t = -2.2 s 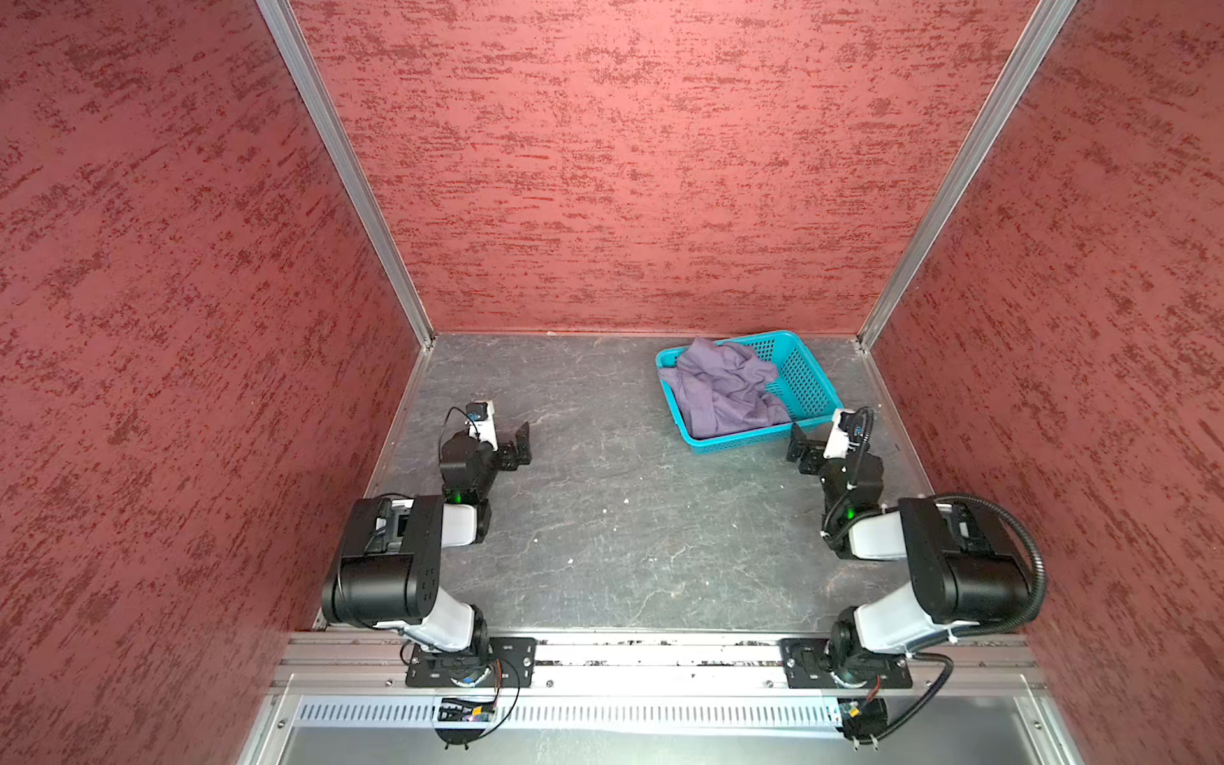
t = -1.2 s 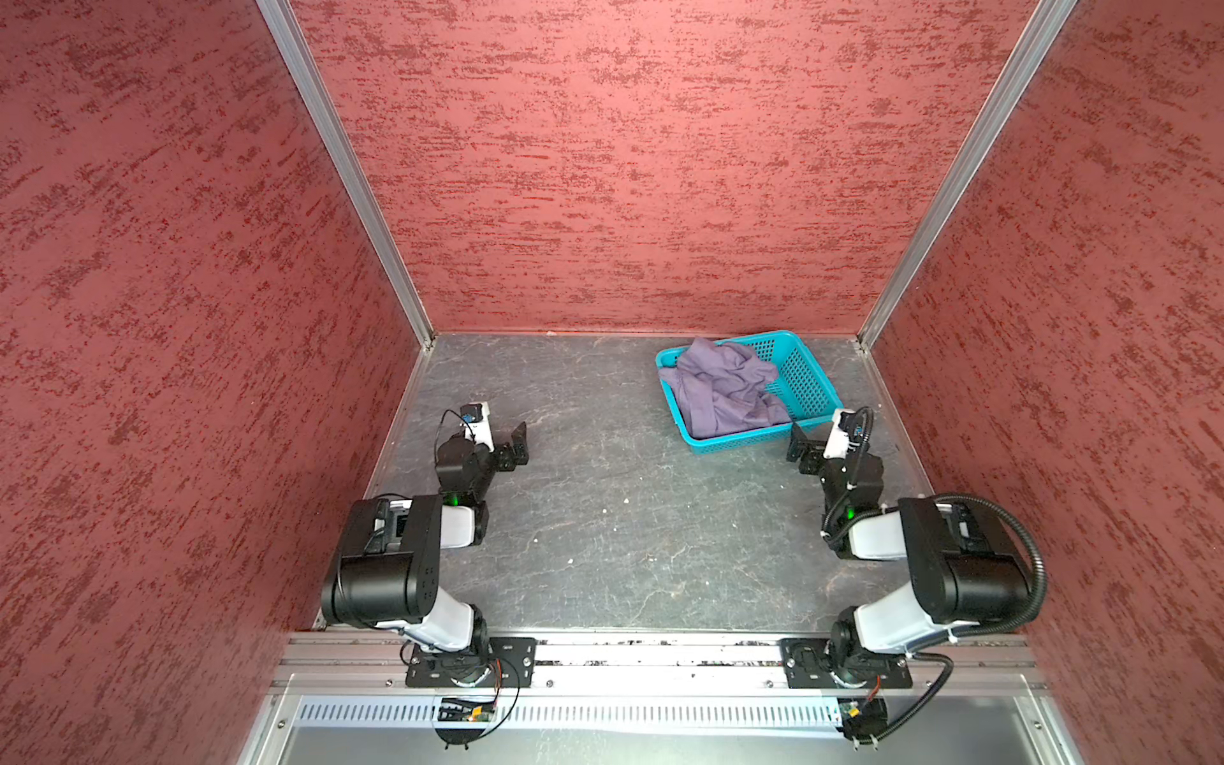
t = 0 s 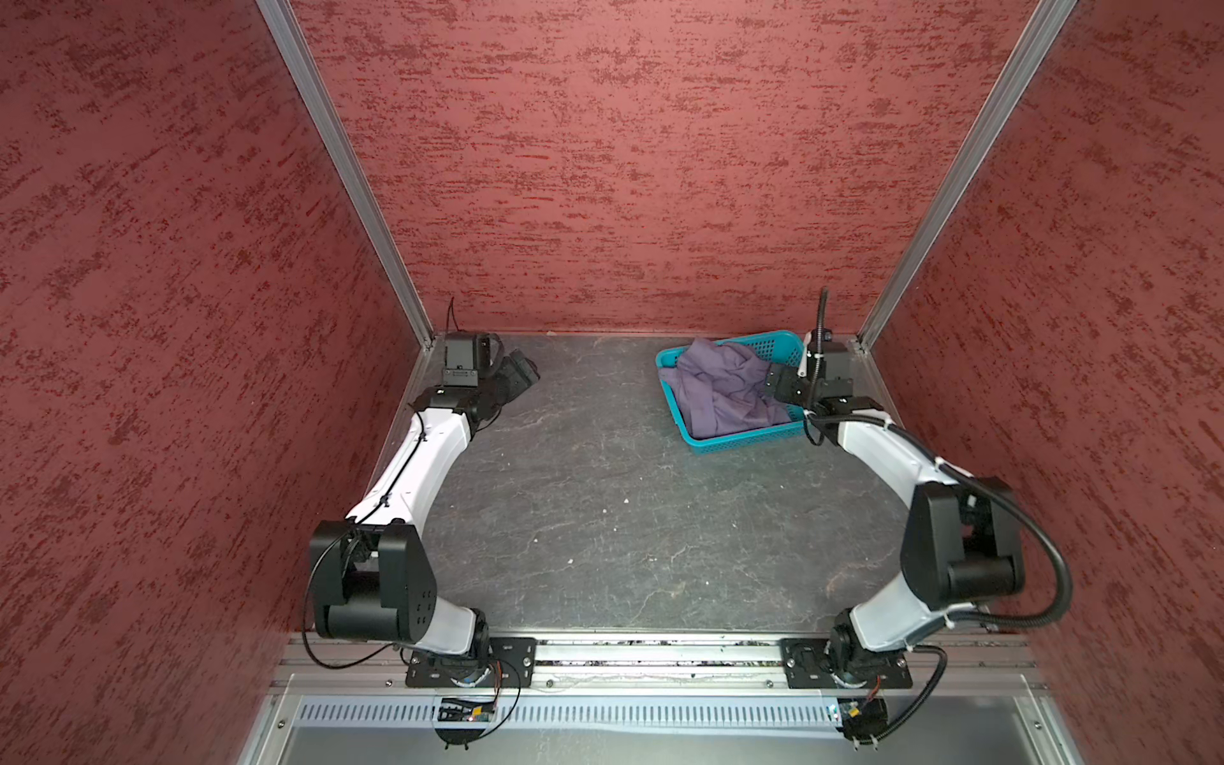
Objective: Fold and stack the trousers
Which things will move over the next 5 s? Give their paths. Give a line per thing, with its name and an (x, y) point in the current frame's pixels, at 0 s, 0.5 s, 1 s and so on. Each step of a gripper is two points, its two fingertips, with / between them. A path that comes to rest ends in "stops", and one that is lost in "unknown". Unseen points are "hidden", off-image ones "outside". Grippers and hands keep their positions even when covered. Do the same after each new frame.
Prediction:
purple trousers: (723, 388) (713, 390) (665, 416) (616, 442) (576, 463) (572, 465) (572, 465) (572, 465) (572, 465) (572, 465) (600, 444)
teal plastic basket: (748, 390) (736, 388) (734, 388) (732, 388) (731, 388) (731, 388) (755, 379) (808, 370) (810, 365) stops
robot's left gripper: (500, 391)/(532, 365) (524, 371)/(552, 351) (564, 351)/(591, 339) (516, 332)/(551, 314) (472, 354)/(504, 329) (541, 373)/(574, 353) (537, 377)/(571, 357) (536, 380)/(569, 359) (533, 383)/(567, 361) (575, 425)/(620, 424) (554, 463)/(578, 457)
robot's right gripper: (771, 372)/(813, 382) (717, 385)/(737, 391) (742, 337)/(746, 338) (614, 289)/(619, 287) (596, 393)/(619, 380) (652, 399)/(676, 392) (664, 408)/(679, 405) (727, 371)/(734, 371) (733, 361)/(748, 360) (708, 335)/(744, 334) (628, 458)/(658, 453)

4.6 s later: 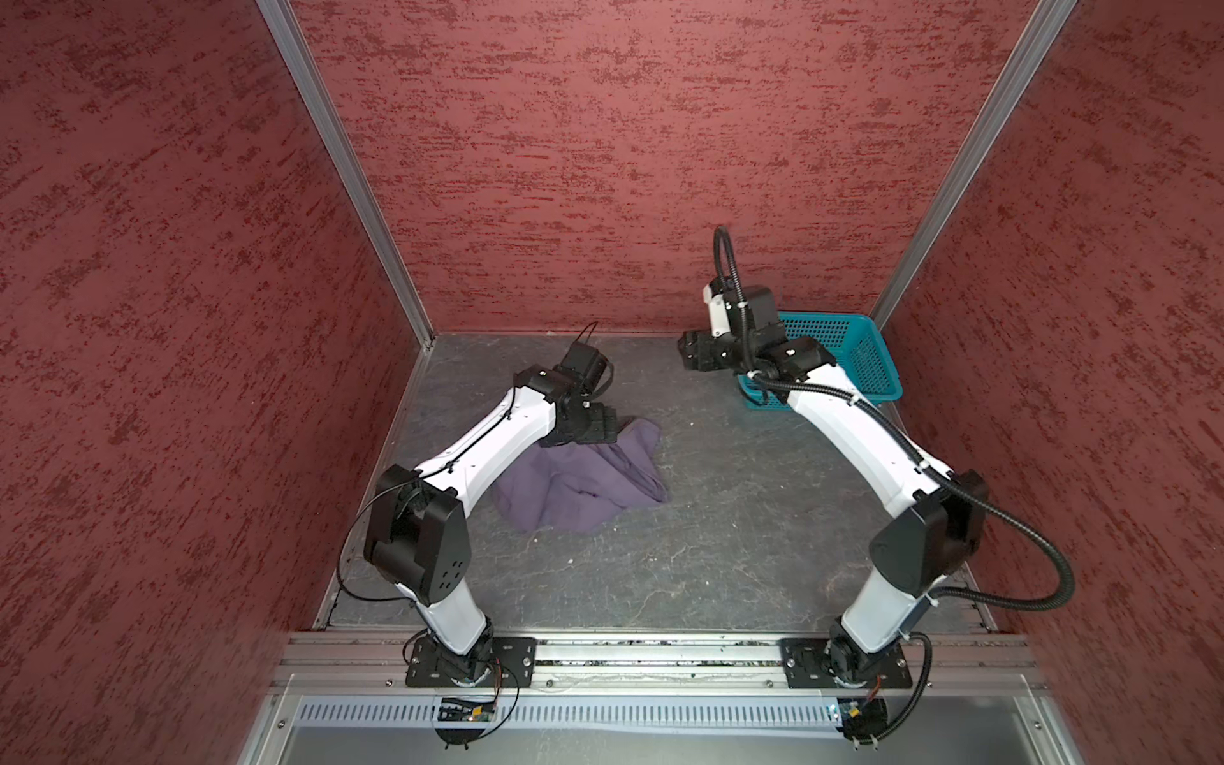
purple trousers: (572, 465) (607, 439) (642, 412) (677, 386) (669, 430) (661, 473) (654, 479) (648, 477) (666, 441) (656, 457) (649, 470)
robot's left gripper: (562, 437)/(608, 434) (559, 465)/(571, 461) (552, 356)/(552, 355) (558, 364)/(561, 363) (557, 394)/(589, 379) (668, 401)/(706, 399) (658, 423)/(696, 423) (656, 423)/(697, 428) (679, 343)/(725, 356) (652, 394)/(675, 402) (612, 446)/(655, 448)
robot's right gripper: (683, 345)/(719, 341) (621, 462)/(650, 459) (629, 382)/(630, 382) (719, 365)/(744, 368) (727, 381)/(752, 384) (772, 433)/(801, 442) (742, 470)/(760, 478) (726, 398)/(727, 399) (715, 314)/(716, 314) (646, 330)/(647, 330) (606, 362)/(620, 370)

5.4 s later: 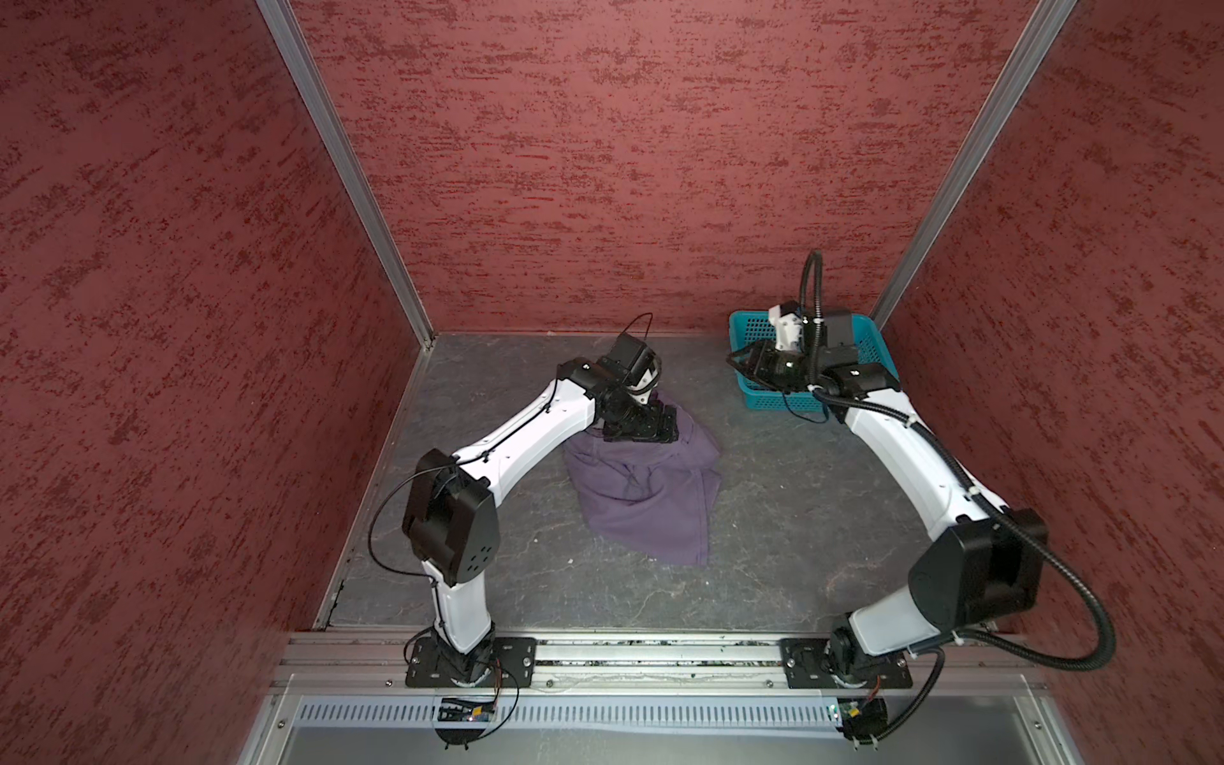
purple trousers: (646, 478) (646, 478) (632, 446) (562, 425) (517, 431) (526, 433) (544, 435) (558, 432) (568, 432) (562, 428) (577, 403)
robot's left gripper: (637, 436)/(676, 437) (642, 429)/(675, 429) (649, 347)/(651, 347) (490, 266)/(492, 265) (451, 268)/(453, 267) (446, 259)/(447, 257) (474, 254)/(474, 252) (487, 243)/(488, 242) (518, 219)/(518, 217) stops
robot's right gripper: (727, 359)/(737, 364) (795, 390)/(805, 398) (780, 401)/(792, 407) (679, 426)/(698, 421) (576, 431)/(597, 418) (557, 466)/(578, 455) (504, 365)/(504, 365) (672, 223)/(673, 223) (599, 311)/(633, 291) (514, 368)/(536, 343) (551, 377)/(552, 377)

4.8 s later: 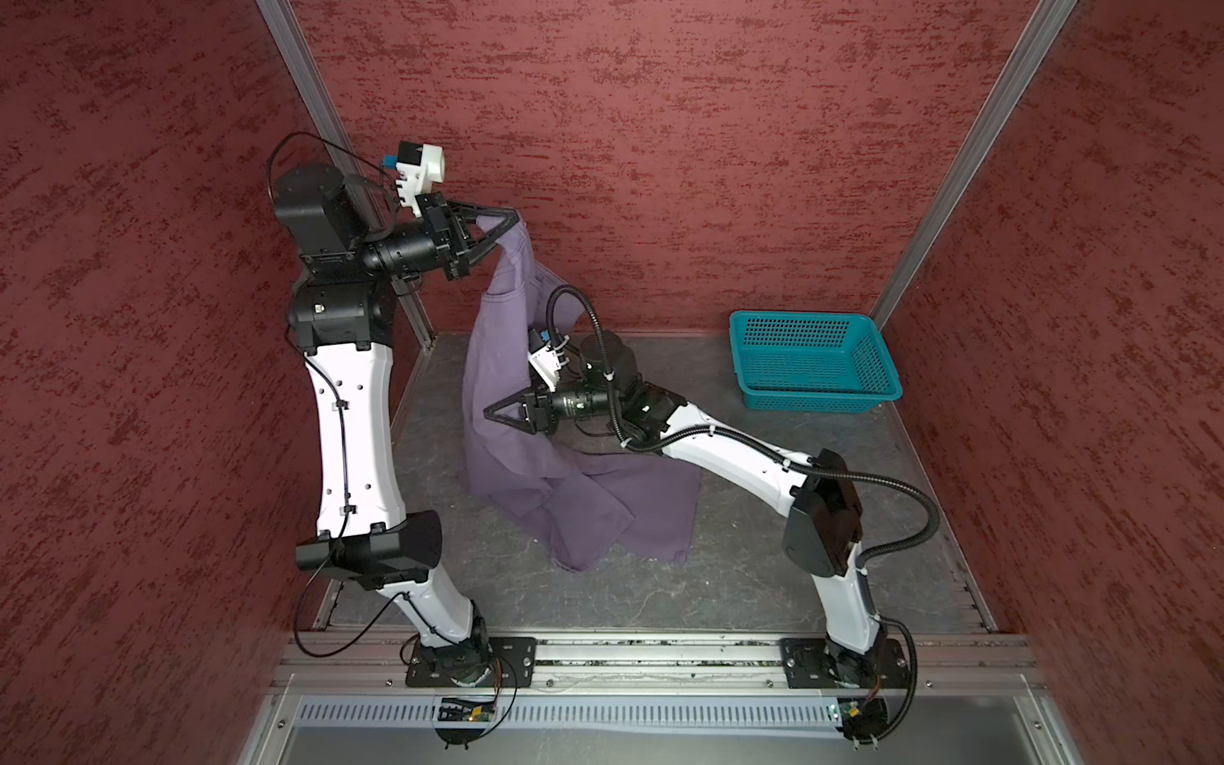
purple trousers: (555, 421) (610, 377) (635, 358) (609, 397) (593, 425) (599, 431) (600, 432) (597, 432) (612, 423) (625, 456) (622, 481)
robot's left gripper: (515, 218)/(515, 217) (524, 228)/(524, 227) (522, 249)/(523, 247) (460, 339)/(460, 337) (465, 357)/(465, 355) (469, 384)/(470, 383) (464, 405)/(465, 404) (457, 408)/(457, 407) (416, 428)/(417, 426) (441, 466)/(441, 464) (433, 534)/(430, 497)
robot's right gripper: (491, 406)/(498, 397) (665, 245)/(665, 244) (603, 306)/(605, 304) (620, 455)/(646, 442) (731, 452)/(753, 455) (733, 459)/(751, 464) (740, 462)/(755, 468) (730, 465)/(730, 466) (791, 385)/(793, 385) (869, 489)/(871, 491) (869, 490)/(878, 506)

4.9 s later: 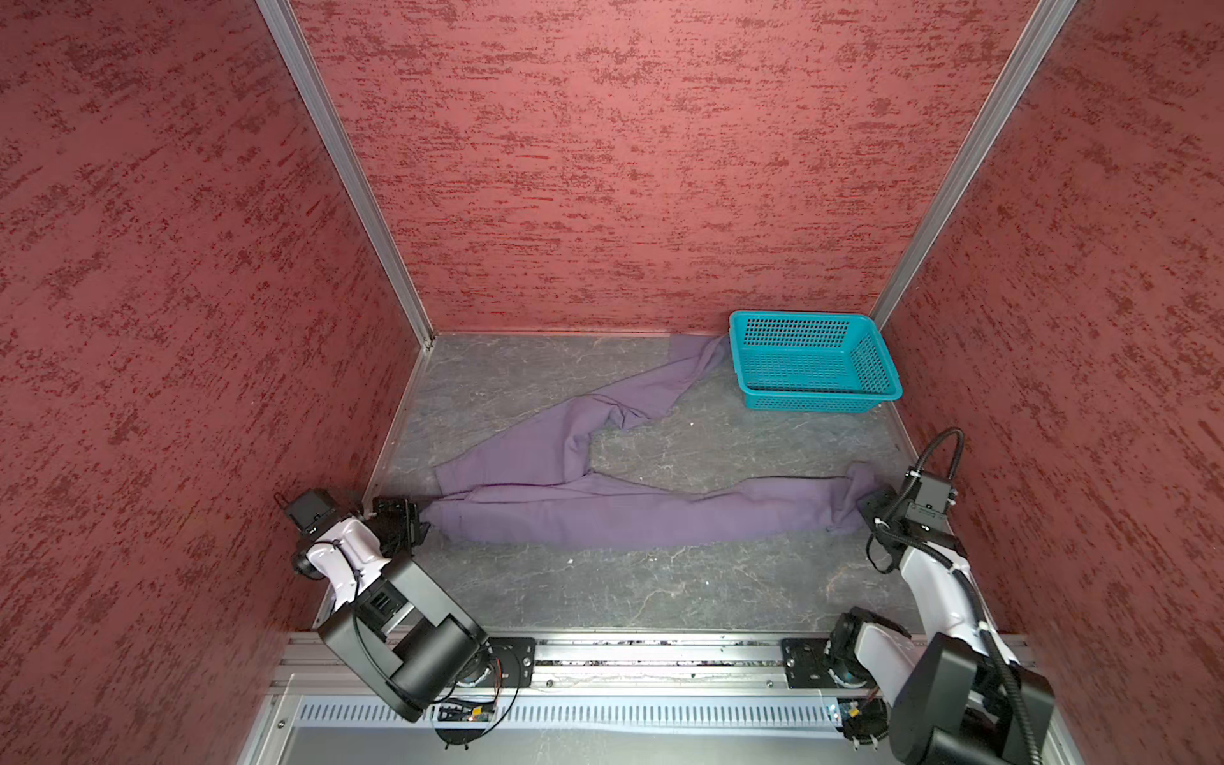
robot's left gripper: (432, 517)/(431, 501) (411, 508)/(413, 489) (422, 490)/(434, 462) (470, 485)/(482, 464) (472, 484)/(483, 467) (476, 478)/(485, 463) (474, 495)/(484, 480) (471, 534)/(488, 505) (479, 525)/(480, 523) (442, 518)/(444, 514) (453, 510)/(455, 506)
robot's right gripper: (866, 498)/(876, 513) (866, 437)/(873, 445) (739, 479)/(753, 483) (735, 480)/(758, 486) (746, 476)/(747, 476) (805, 431)/(806, 431) (831, 502)/(850, 524) (789, 467)/(805, 476) (794, 476)/(794, 476) (858, 477)/(874, 504) (843, 474)/(852, 484)

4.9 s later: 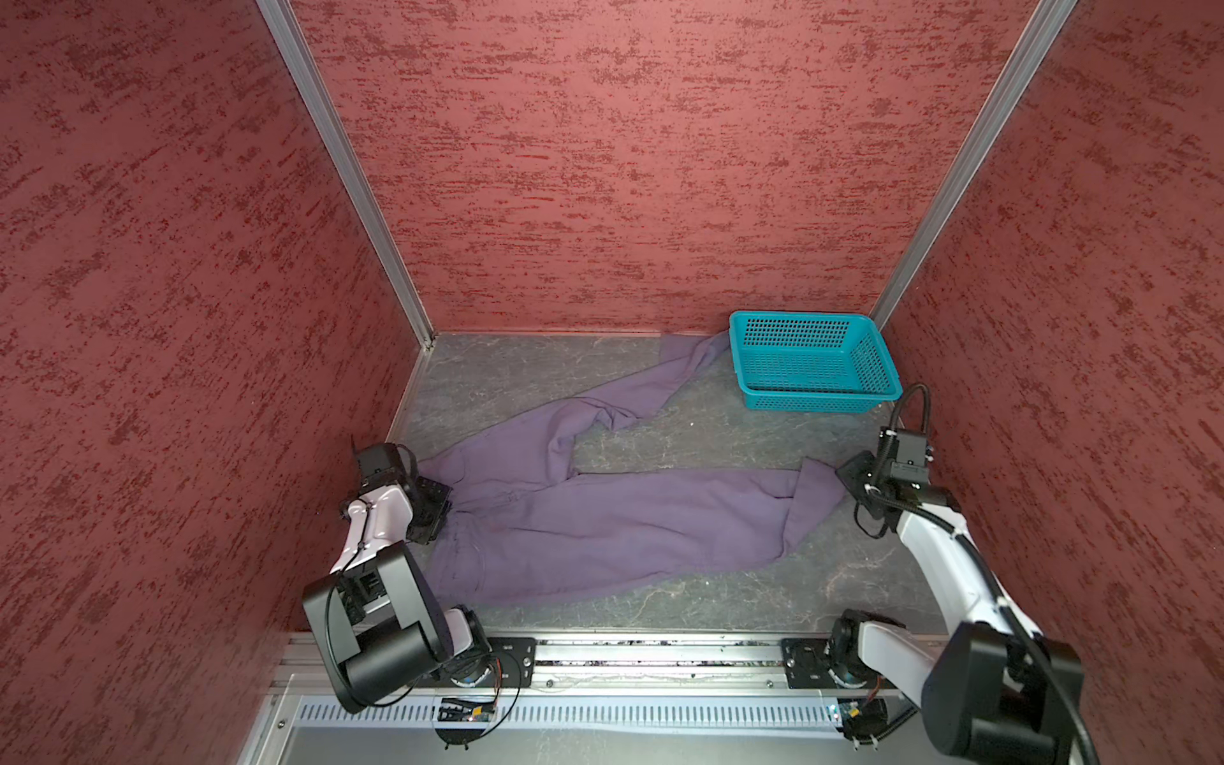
purple trousers: (604, 497) (604, 497) (604, 497) (599, 494) (614, 495) (628, 497) (629, 497) (629, 497) (634, 499) stops
robot's left gripper: (447, 514)/(449, 509) (453, 509)/(456, 504) (436, 511)/(445, 498) (439, 511)/(449, 495) (456, 510)/(465, 495) (462, 511)/(471, 496) (456, 537)/(463, 525) (450, 536)/(455, 525) (441, 539)/(445, 529) (417, 504)/(425, 487) (502, 488)/(517, 470)
robot's right gripper: (854, 477)/(854, 477) (811, 459)/(832, 471) (795, 468)/(817, 474) (827, 436)/(827, 436) (876, 472)/(906, 499) (848, 445)/(869, 465) (821, 479)/(830, 487) (838, 486)/(846, 494) (906, 471)/(913, 481) (793, 450)/(803, 455) (744, 476)/(754, 479)

